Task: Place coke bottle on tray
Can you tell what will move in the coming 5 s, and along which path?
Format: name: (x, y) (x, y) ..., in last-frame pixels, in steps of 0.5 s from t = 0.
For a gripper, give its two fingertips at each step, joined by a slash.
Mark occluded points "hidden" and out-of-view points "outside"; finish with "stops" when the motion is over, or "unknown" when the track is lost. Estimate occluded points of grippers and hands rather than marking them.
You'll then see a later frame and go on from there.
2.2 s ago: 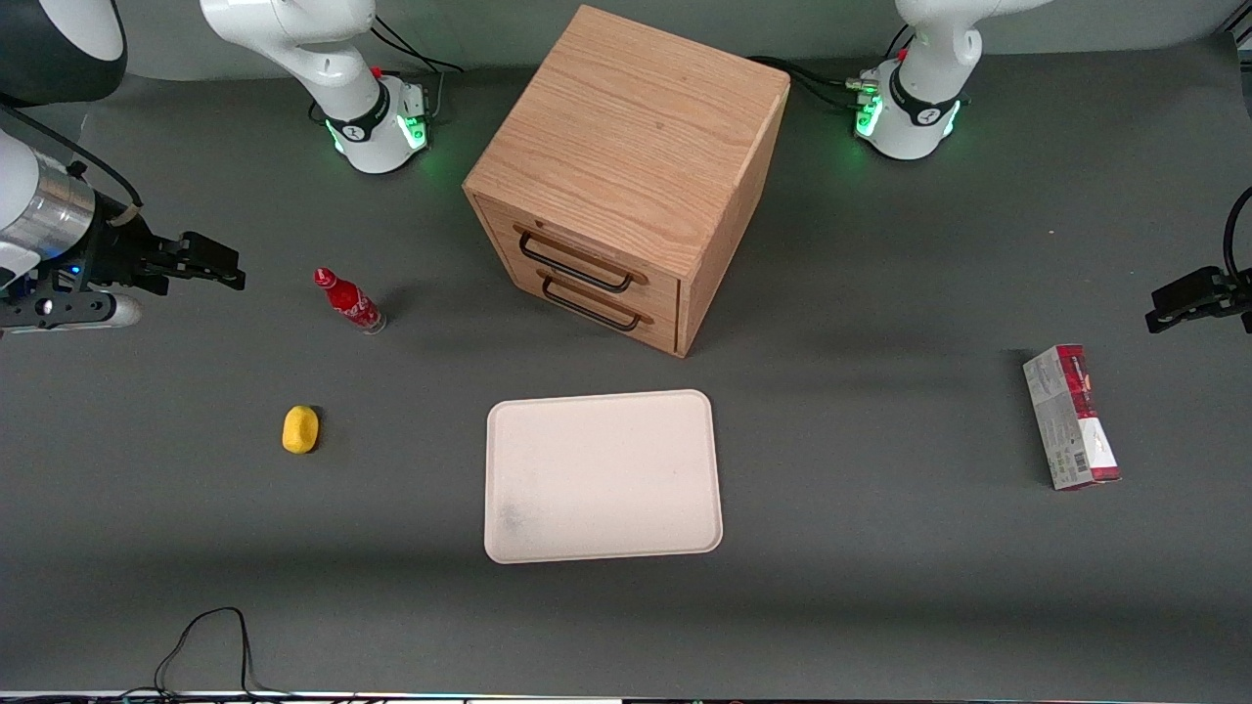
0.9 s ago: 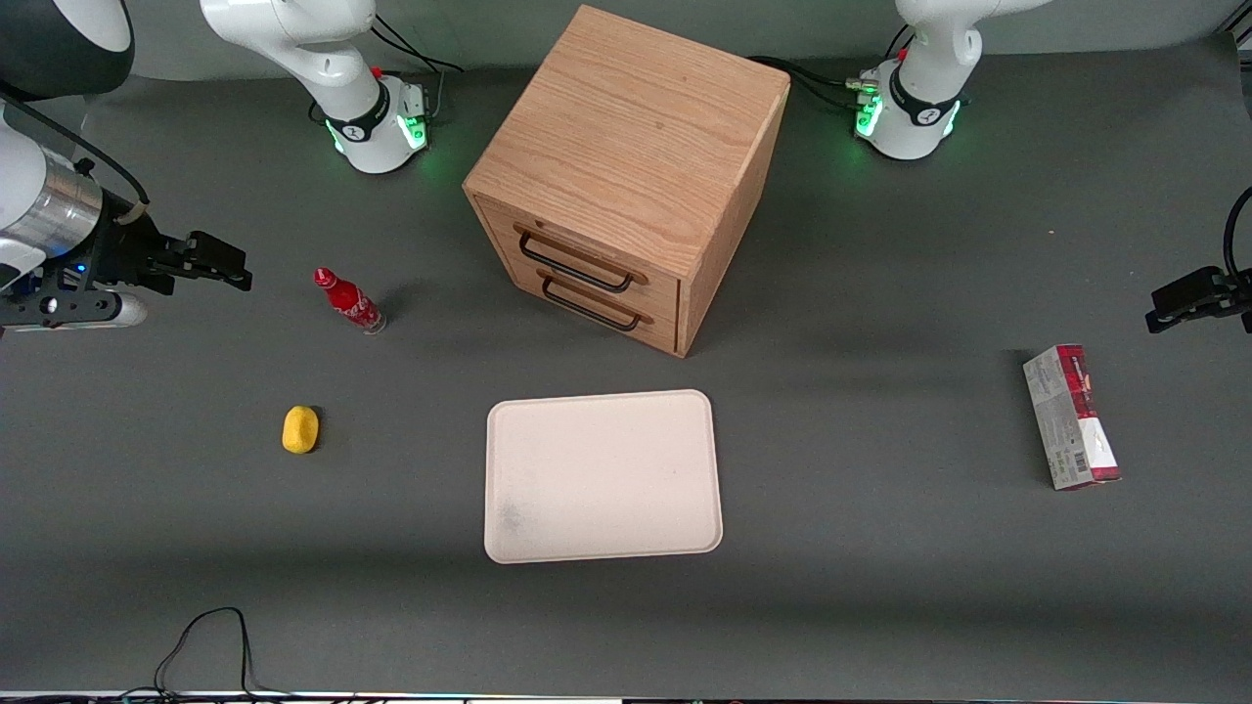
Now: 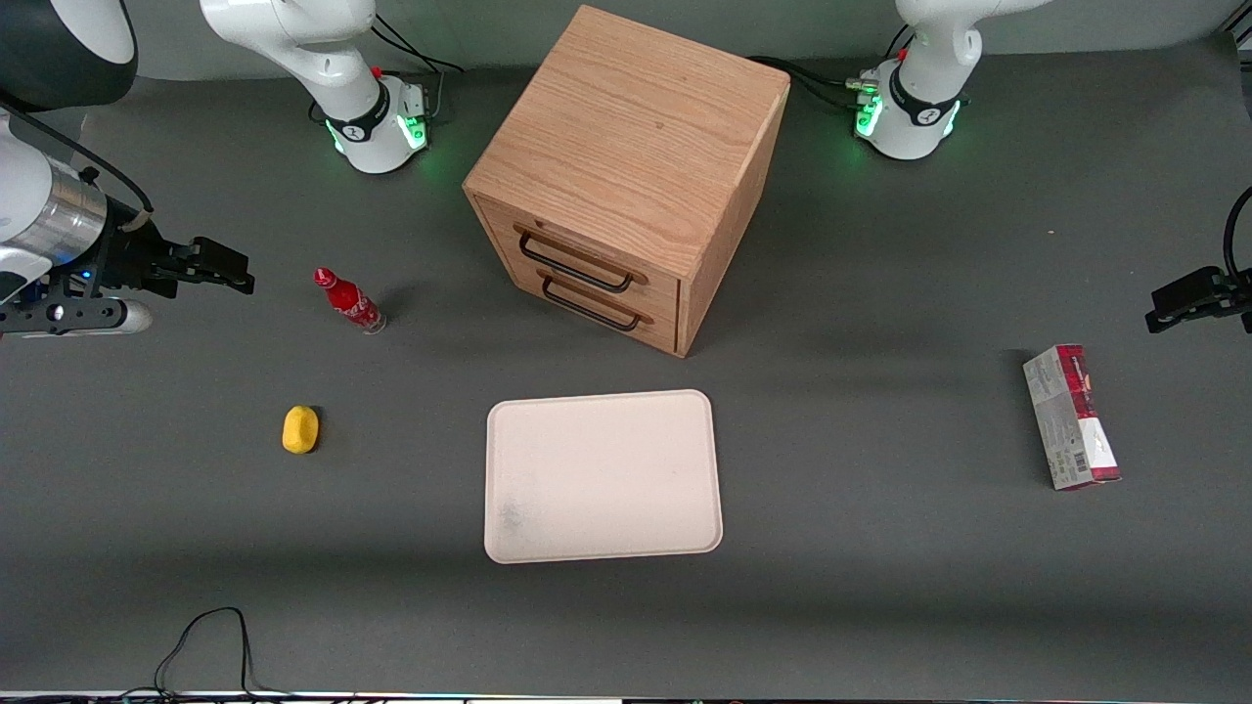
gripper: (179, 290)/(250, 287) (202, 275)/(272, 269) (213, 240)/(281, 234) (232, 266)/(296, 262) (256, 265)/(315, 262) (272, 268)/(327, 266) (290, 279)/(343, 278) (305, 292)/(356, 291) (313, 292)/(359, 291) (321, 293)/(353, 293) (329, 294)/(346, 294)

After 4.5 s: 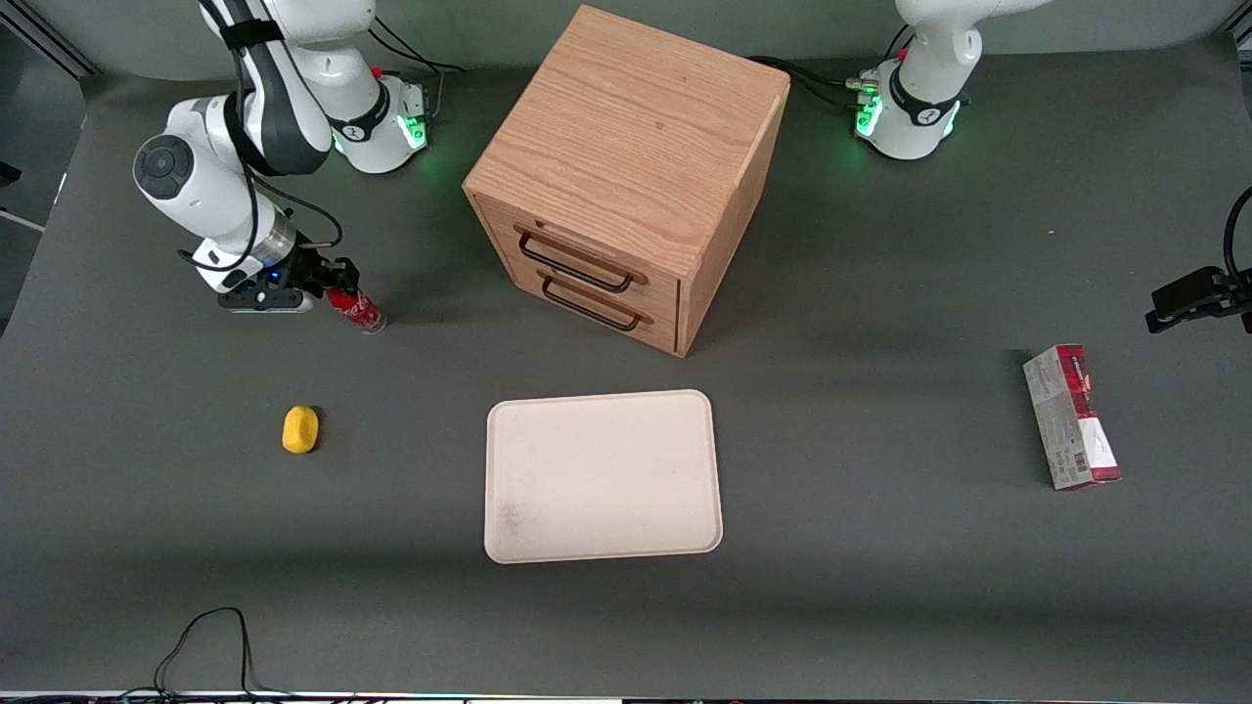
red coke bottle: (352, 301) (354, 302) (348, 304) (316, 311) (278, 342) (291, 374) (358, 410) (441, 447) (497, 479) (517, 494) (524, 495)
gripper: (321, 293)/(354, 293) (329, 294)/(346, 294) (320, 295)/(337, 295) (275, 301)/(294, 301) (231, 340)/(253, 341) (233, 376)/(256, 377) (334, 403)/(356, 405) (430, 443)/(451, 445) (466, 479)/(485, 482) (492, 490)/(510, 493) (494, 493)/(512, 496)

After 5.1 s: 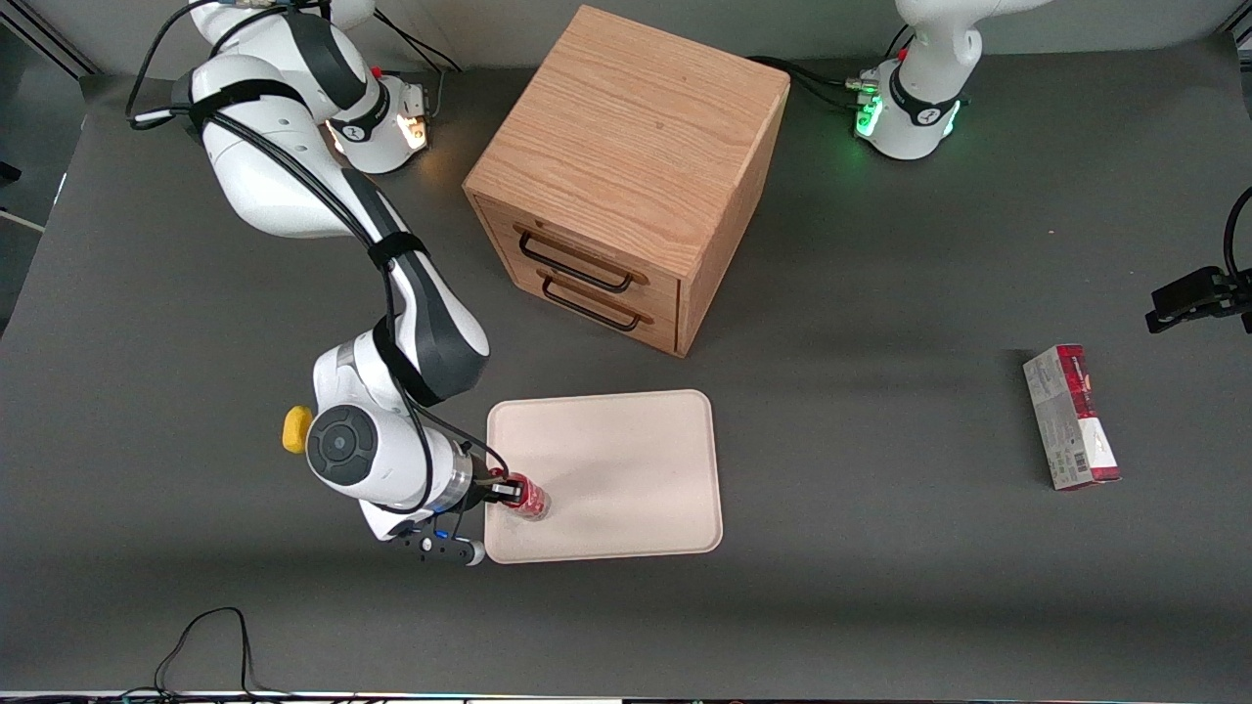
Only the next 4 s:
gripper: (494, 493)/(513, 496) (478, 490)/(529, 497) (471, 491)/(528, 500) (430, 467)/(489, 477) (344, 431)/(405, 443) (315, 409)/(376, 422) (289, 411)/(350, 427) (244, 394)/(309, 405) (199, 359)/(268, 361)

